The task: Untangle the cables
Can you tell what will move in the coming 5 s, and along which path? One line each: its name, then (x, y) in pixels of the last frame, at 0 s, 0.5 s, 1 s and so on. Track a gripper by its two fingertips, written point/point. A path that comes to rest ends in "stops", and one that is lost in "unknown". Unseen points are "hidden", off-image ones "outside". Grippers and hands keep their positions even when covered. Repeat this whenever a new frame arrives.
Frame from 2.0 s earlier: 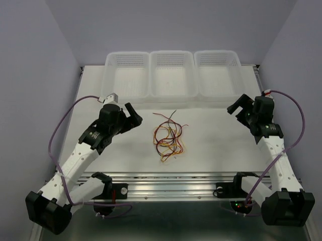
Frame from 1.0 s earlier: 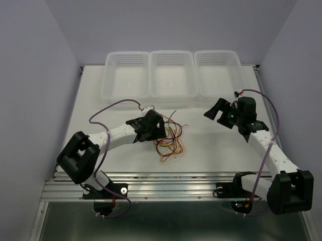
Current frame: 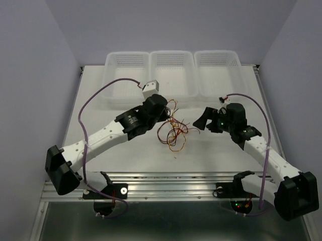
yellow cable: (174, 126) (169, 114) (160, 95) (160, 118) (163, 122) (163, 122) (163, 122) (164, 123) (164, 127) (167, 126) (168, 125)
red cable: (176, 127) (171, 118) (163, 105) (162, 126) (165, 130) (165, 130) (165, 130) (165, 130) (167, 133) stops
dark red and black cable: (171, 131) (169, 128) (165, 128) stops
robot's left gripper: (166, 110)/(166, 110) (164, 103)/(164, 103) (147, 58)/(147, 58) (161, 92)/(161, 92) (160, 105)/(160, 105) (160, 104)/(160, 104) (161, 105)/(161, 105) (162, 104)/(162, 104) (157, 108)/(166, 104) (153, 123)/(168, 120) (160, 127)/(172, 134)
robot's right gripper: (193, 124)/(205, 125) (182, 130)/(195, 131) (185, 121)/(198, 122) (185, 122)/(197, 120) (180, 130)/(189, 127) (173, 137)/(182, 134) (173, 134)/(178, 133) (174, 134)/(174, 134) (177, 137)/(177, 137) (176, 137)/(176, 137) (173, 135)/(173, 135)

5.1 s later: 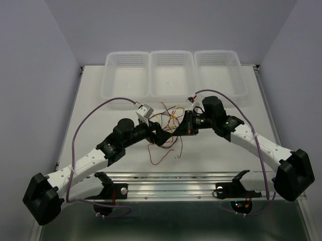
yellow cable: (169, 125) (169, 125) (169, 125) (167, 126) (161, 125) (153, 110) (145, 94) (134, 78) (150, 104) (164, 124) (166, 124)
red cable: (169, 131) (169, 131) (169, 131) (170, 131) (173, 129) (183, 115) (197, 98) (210, 84) (198, 101) (187, 110) (188, 108)
dark red and black cable: (165, 128) (165, 128) (165, 128) (165, 128) (164, 128) (165, 128) (169, 128) (175, 127) (174, 129) stops
robot's left gripper: (160, 126)/(172, 134) (162, 124)/(173, 134) (165, 127)/(175, 138) (174, 128)/(174, 128) (149, 120)/(149, 120) (113, 96)/(113, 96) (87, 72)/(87, 72) (68, 69)/(68, 69) (98, 92)/(98, 92) (128, 117)/(142, 113) (159, 114)/(174, 118)
robot's right gripper: (172, 135)/(172, 135) (172, 138)/(172, 138) (172, 138)/(172, 138) (172, 137)/(172, 137) (204, 114)/(204, 114) (232, 111)/(232, 111) (253, 83)/(253, 83) (275, 66)/(275, 66) (220, 86)/(220, 86) (204, 91)/(204, 91) (206, 81)/(206, 81)

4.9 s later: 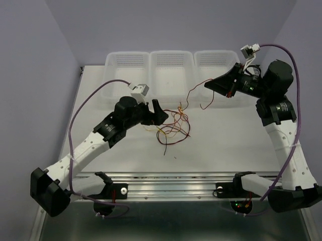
yellow cable: (166, 124) (166, 125) (168, 125) (167, 129) (166, 136) (165, 143) (165, 148) (167, 149) (170, 150) stops
red cable: (188, 108) (188, 107) (189, 107) (188, 110) (186, 116) (184, 122) (181, 128) (179, 131) stops
dark red and black cable: (172, 129) (173, 130) (173, 130) (175, 133) (176, 138) (178, 143) (178, 147) (177, 148) stops
robot's left gripper: (153, 113)/(168, 115) (164, 105)/(178, 113) (175, 109)/(185, 121) (180, 109)/(182, 111) (179, 116)/(179, 116) (177, 128)/(177, 128) (179, 130)/(179, 130) (181, 130)/(181, 130) (182, 131)/(182, 131) stops
robot's right gripper: (205, 83)/(205, 83) (206, 80)/(206, 80) (205, 78)/(205, 78) (205, 78)/(205, 78) (200, 74)/(200, 74) (203, 94)/(210, 97) (197, 110)/(201, 108) (187, 122)/(190, 118) (177, 129)/(179, 120) (173, 122)/(175, 115) (174, 111)/(174, 111)

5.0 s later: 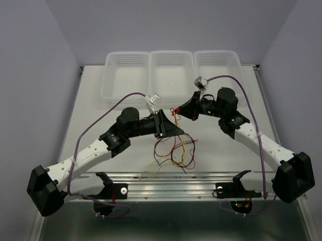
yellow cable: (171, 150) (168, 147) (167, 146) (167, 146) (166, 144) (166, 144) (166, 140) (161, 122) (153, 96) (153, 95) (167, 115)
red cable: (179, 132) (180, 127) (179, 126) (179, 126) (177, 122) (177, 122) (178, 120) (183, 109) (195, 94) (198, 95) (190, 114)
dark red and black cable: (176, 150) (176, 149) (176, 148) (176, 148) (176, 148) (176, 148) (176, 147) (176, 144) (178, 133) (178, 131) (177, 134)
robot's left gripper: (181, 132)/(184, 132) (168, 131)/(178, 131) (154, 117)/(169, 121) (164, 107)/(177, 113) (170, 105)/(175, 107) (173, 106)/(176, 108) (179, 107)/(179, 107) (152, 105)/(152, 105) (108, 94)/(108, 94) (100, 90)/(100, 90) (132, 84)/(132, 84)
robot's right gripper: (174, 111)/(174, 111) (173, 105)/(173, 105) (172, 105)/(172, 105) (172, 107)/(172, 107) (172, 109)/(172, 109) (172, 109)/(172, 109) (172, 109)/(172, 109) (206, 90)/(206, 90) (247, 74)/(247, 74) (248, 76)/(248, 76) (212, 89)/(212, 89)

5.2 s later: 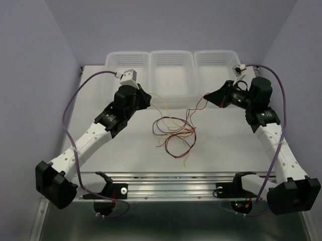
yellow cable: (173, 123) (176, 122) (174, 118) (176, 109) (179, 91) (176, 92) (171, 96) (171, 83) (168, 92) (166, 96) (165, 96)
red cable: (186, 122) (183, 126) (181, 126) (184, 115) (190, 96) (185, 99) (180, 106) (187, 91) (183, 104) (182, 99) (181, 101)
dark red and black cable: (177, 136) (176, 136) (175, 136) (178, 134) (184, 131) (184, 131) (183, 132) (184, 133) (182, 139) stops
robot's left gripper: (150, 96)/(150, 96) (160, 90)/(160, 90) (161, 84)/(161, 84) (161, 81)/(161, 81) (134, 74)/(134, 74) (118, 86)/(122, 84) (103, 95)/(120, 87) (110, 101)/(126, 94) (122, 108)/(138, 104) (153, 124)/(167, 127) (165, 121)/(180, 126)
robot's right gripper: (205, 95)/(205, 95) (200, 108)/(210, 110) (190, 116)/(198, 115) (185, 121)/(185, 121) (203, 73)/(203, 73) (202, 86)/(202, 86) (197, 82)/(197, 82) (214, 49)/(214, 49) (194, 103)/(194, 103) (194, 90)/(194, 90) (191, 90)/(191, 90)

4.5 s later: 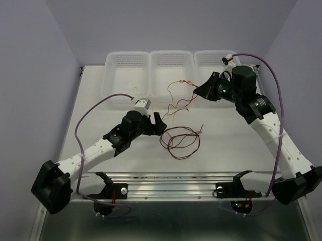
yellow cable: (166, 96) (166, 96) (165, 95) (165, 95) (166, 94) (166, 97) (167, 105) (168, 109) stops
red cable: (182, 99) (181, 100) (180, 102) (180, 102) (181, 102) (179, 106) (173, 114) (169, 119) (168, 119) (168, 119) (164, 115)
robot's left gripper: (151, 123)/(165, 125) (163, 122)/(177, 127) (175, 108)/(187, 113) (179, 112)/(190, 116) (184, 113)/(195, 116) (190, 112)/(190, 112) (185, 121)/(185, 121) (180, 113)/(180, 113) (180, 114)/(180, 114) (181, 113)/(181, 113) (164, 103)/(164, 103)
robot's right gripper: (194, 90)/(194, 90) (191, 89)/(191, 89) (191, 93)/(191, 93) (192, 91)/(192, 91) (193, 89)/(193, 89) (193, 90)/(193, 90) (182, 101)/(183, 101) (188, 109)/(196, 112) (188, 120)/(194, 118) (177, 133)/(180, 131) (187, 126)/(187, 126)

